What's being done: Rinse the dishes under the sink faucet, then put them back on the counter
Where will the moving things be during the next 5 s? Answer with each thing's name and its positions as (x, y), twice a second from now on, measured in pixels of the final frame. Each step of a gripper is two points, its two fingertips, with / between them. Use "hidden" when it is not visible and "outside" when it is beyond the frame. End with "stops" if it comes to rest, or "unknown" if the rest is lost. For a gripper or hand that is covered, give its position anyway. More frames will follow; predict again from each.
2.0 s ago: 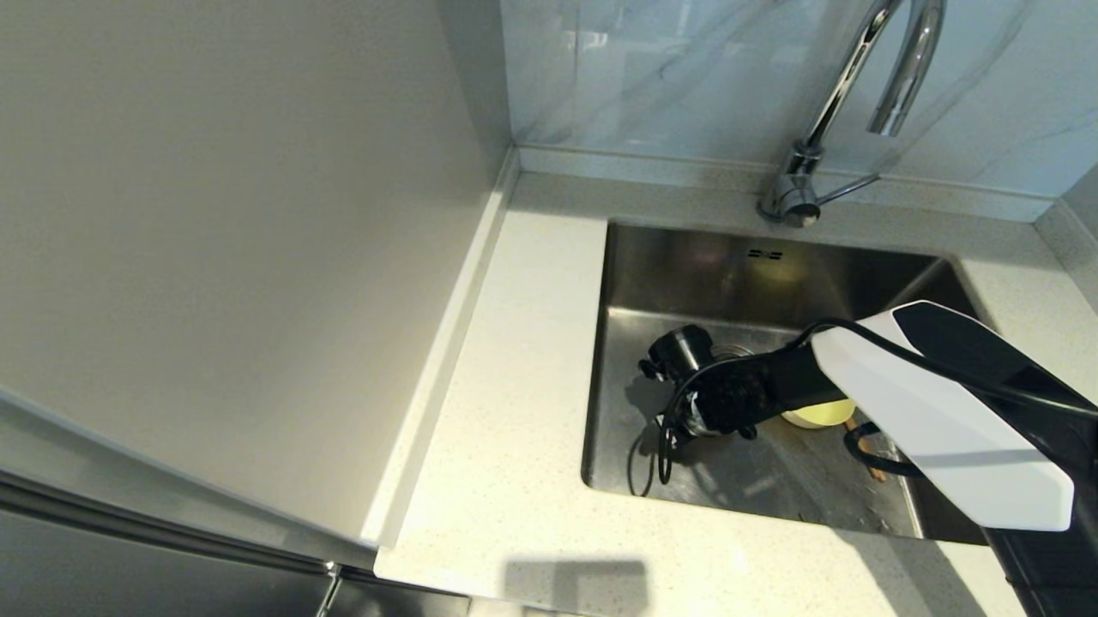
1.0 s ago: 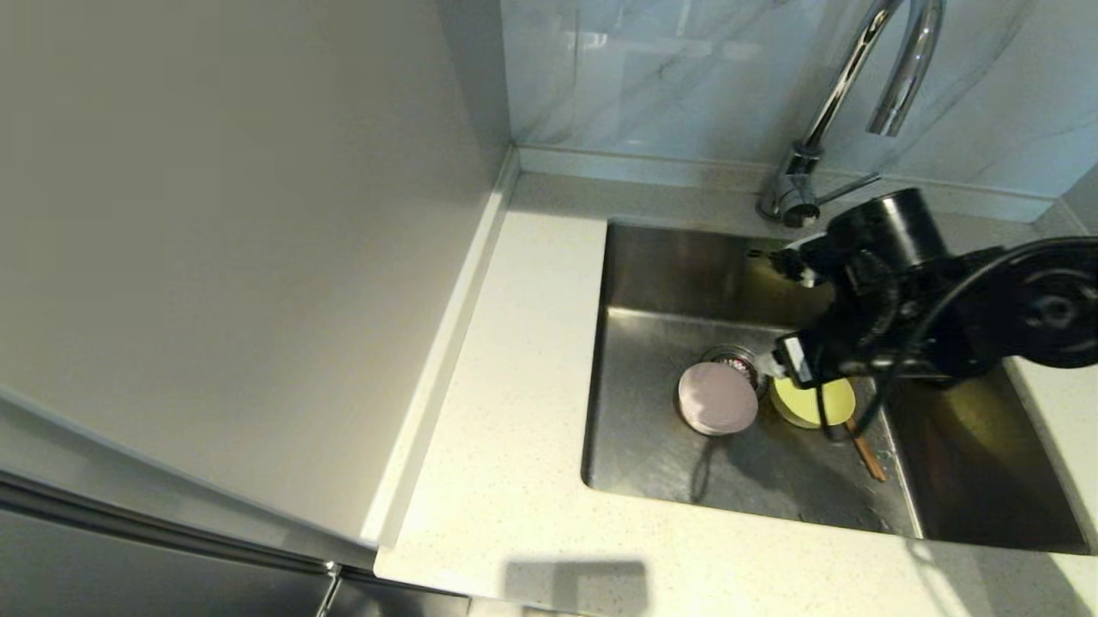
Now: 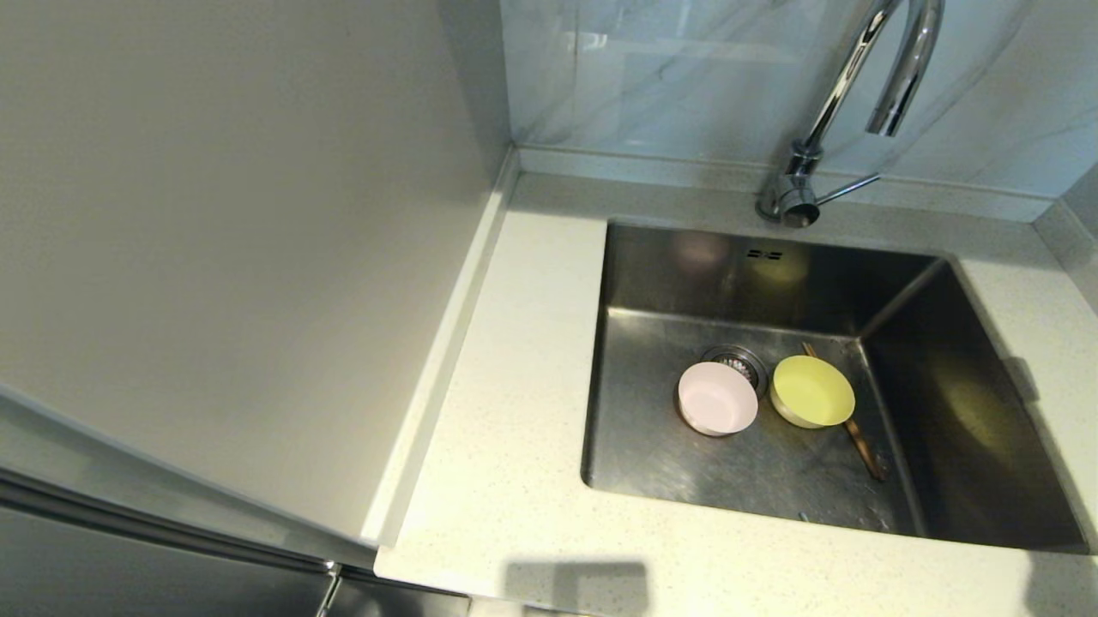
robot's right gripper: outside (1059, 192)/(1061, 193) (982, 190)/(984, 191) (924, 164)/(925, 165) (884, 145)/(885, 146) (874, 153)/(875, 154) (870, 166)/(871, 167) (882, 177)/(883, 178) (889, 171)/(890, 171) (883, 158)/(884, 159) (868, 161)/(869, 162)

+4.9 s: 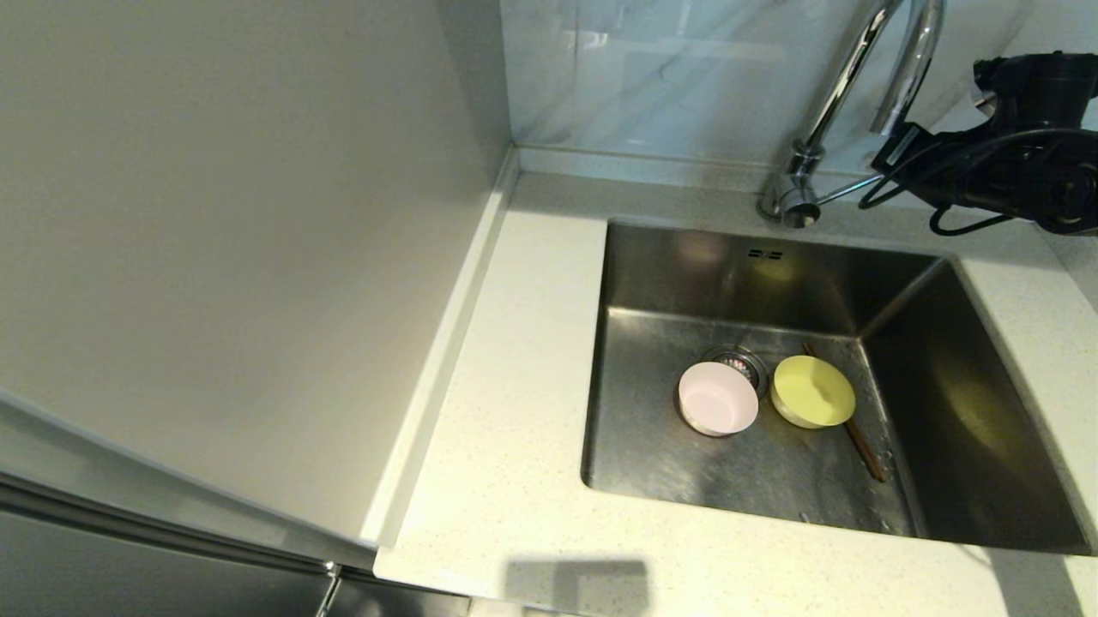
robot's right gripper: (870, 161)/(871, 162) (864, 162)/(865, 163) (865, 167)/(866, 168) (866, 182)/(867, 183) (874, 187)/(875, 188) (920, 145)/(922, 146) (1005, 194)/(1007, 195) (1076, 297)/(1078, 297) outside outside outside

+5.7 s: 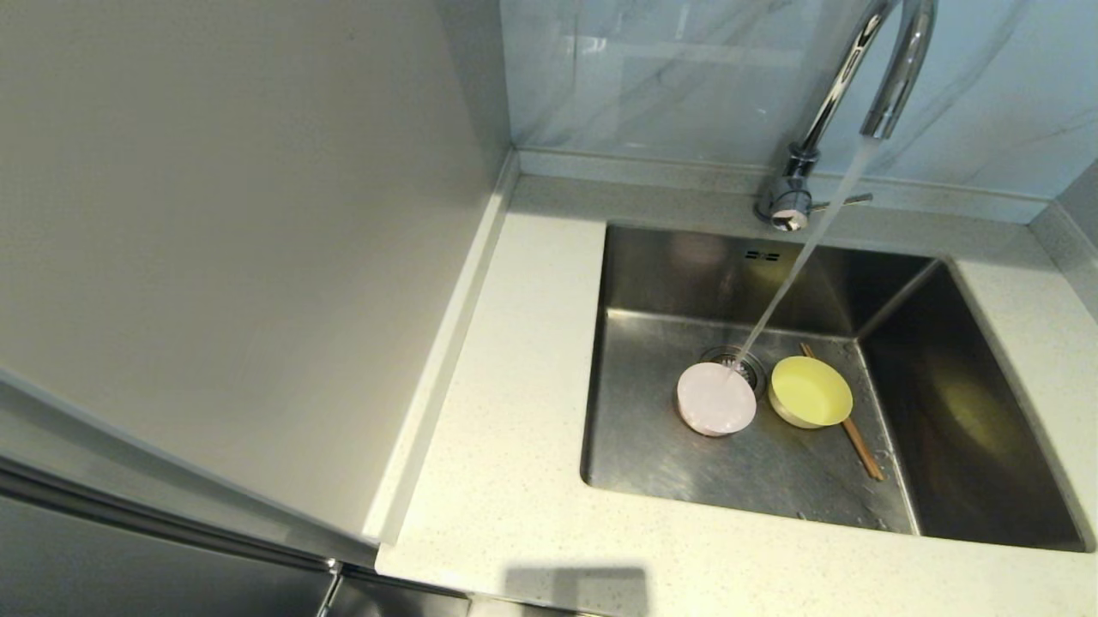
robot's right gripper: outside outside outside outside outside outside outside outside (1050, 262)/(1052, 262) (937, 211)/(939, 211) (924, 226)/(926, 227)

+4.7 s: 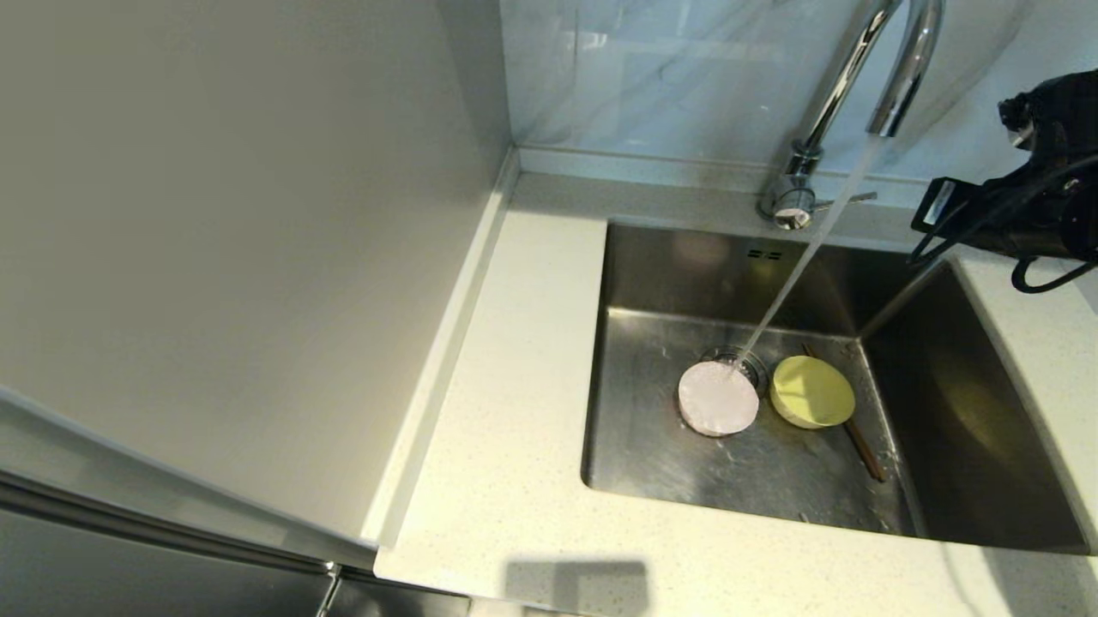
robot's right gripper: (932, 219)/(933, 220) (916, 226)/(917, 227) (922, 225)/(924, 226) (898, 220)/(899, 221) (868, 213)/(869, 215) (854, 203)/(855, 204) (848, 202)/(850, 203) (862, 187)/(863, 188) (873, 182)/(874, 183) (906, 255)/(907, 256) (986, 366)/(988, 366)

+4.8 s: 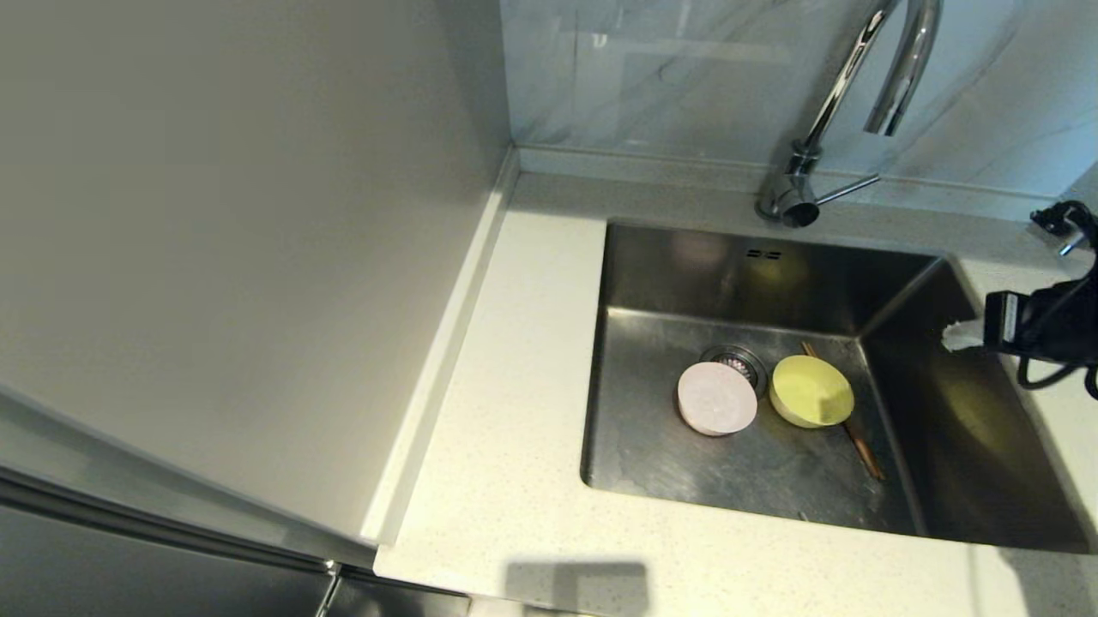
yellow bowl: (812, 392) (812, 392) (812, 392) (812, 392) (812, 392) (812, 392) (812, 392) (810, 393) (811, 395) (821, 384) (807, 332)
robot's right gripper: (950, 336)/(952, 336) (1014, 371)/(1016, 370) (931, 382)/(958, 370) (869, 382)/(903, 346) (838, 418)/(869, 375) (804, 429)/(835, 384) (786, 446)/(815, 401) (784, 439)/(807, 407) (796, 427)/(796, 426) (809, 407)/(810, 406) (837, 345)/(838, 345)

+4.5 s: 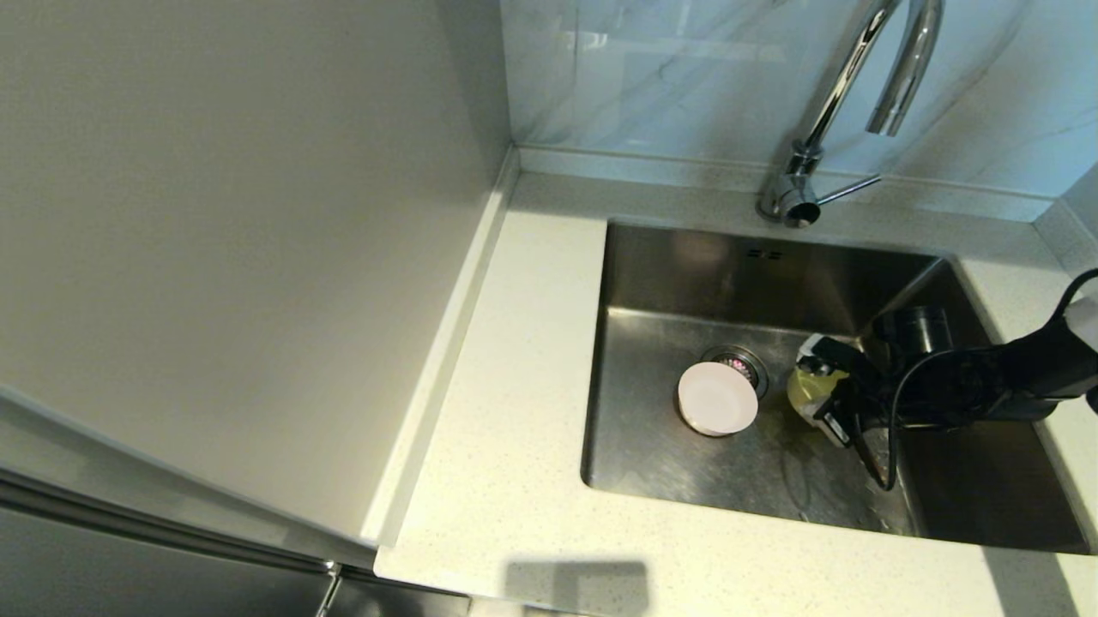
yellow bowl: (822, 387) (808, 336) (794, 285) (789, 253) (802, 262) (851, 275) (983, 286) (1065, 287) (1092, 309) (1091, 337) (1084, 348)
robot's right gripper: (807, 410)/(808, 409) (835, 350)/(836, 350) (830, 258)/(832, 258) (778, 198)/(778, 200) (778, 194)/(778, 197) (857, 222)/(857, 224) (958, 260)/(959, 261) (1057, 290)/(1060, 289) (1067, 335)/(1069, 334) (1064, 361)/(1066, 360) (1056, 371)/(1062, 368)

